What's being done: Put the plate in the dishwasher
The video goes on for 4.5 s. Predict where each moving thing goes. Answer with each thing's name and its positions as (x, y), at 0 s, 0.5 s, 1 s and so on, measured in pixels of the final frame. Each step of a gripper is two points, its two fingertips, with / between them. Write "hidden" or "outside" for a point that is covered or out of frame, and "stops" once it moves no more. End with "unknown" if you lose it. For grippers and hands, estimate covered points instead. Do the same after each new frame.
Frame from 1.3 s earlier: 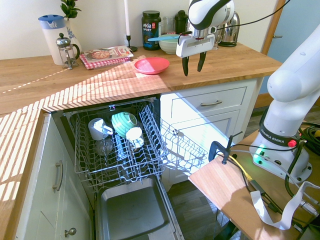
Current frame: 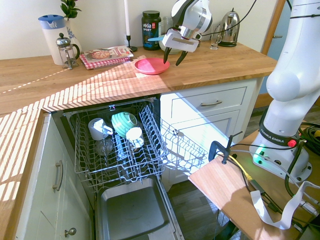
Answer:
pink plate: (152, 65) (149, 67) (146, 68) (141, 67) (124, 56) (98, 88) (97, 111) (102, 126) (104, 140) (106, 145)
robot gripper: (165, 64)/(177, 65) (162, 65)/(170, 67) (160, 67)/(164, 68) (154, 64)/(156, 65) (135, 47)/(136, 46) (104, 68)/(105, 67) (91, 98)/(93, 96) (88, 120)/(90, 118) (89, 135)/(90, 133) (90, 139)/(90, 137)

